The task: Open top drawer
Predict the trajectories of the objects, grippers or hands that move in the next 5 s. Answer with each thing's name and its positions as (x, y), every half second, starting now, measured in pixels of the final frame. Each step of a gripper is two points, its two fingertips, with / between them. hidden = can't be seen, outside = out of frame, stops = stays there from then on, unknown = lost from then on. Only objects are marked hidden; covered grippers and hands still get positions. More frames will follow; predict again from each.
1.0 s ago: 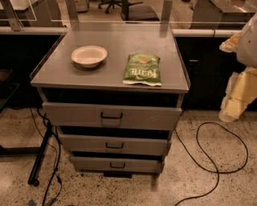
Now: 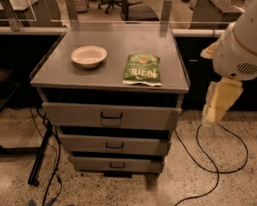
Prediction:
robot gripper with yellow fingers: (207, 124)/(202, 55) (196, 135)/(188, 70) (191, 140)/(182, 78) (176, 151)/(167, 96) (173, 153)/(165, 98) (162, 156)/(159, 103) (158, 154)/(155, 105) (154, 149)/(152, 103) (153, 146)/(152, 103) (152, 144)/(151, 102) (152, 144)/(151, 103)

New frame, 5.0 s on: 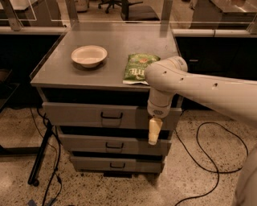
grey top drawer: (112, 114) (111, 118) (110, 125) (110, 125) (110, 125) (110, 128) (109, 131) (109, 131) (109, 131) (109, 132) (109, 134)
robot gripper with yellow fingers: (152, 144)/(151, 103) (155, 152)/(154, 109) (160, 158)/(157, 113) (161, 160)/(158, 114) (164, 165)/(160, 116) (170, 170)/(163, 118) (175, 173)/(166, 119) (175, 170)/(166, 117) (173, 169)/(165, 117) (176, 178)/(167, 124) (178, 179)/(169, 124)

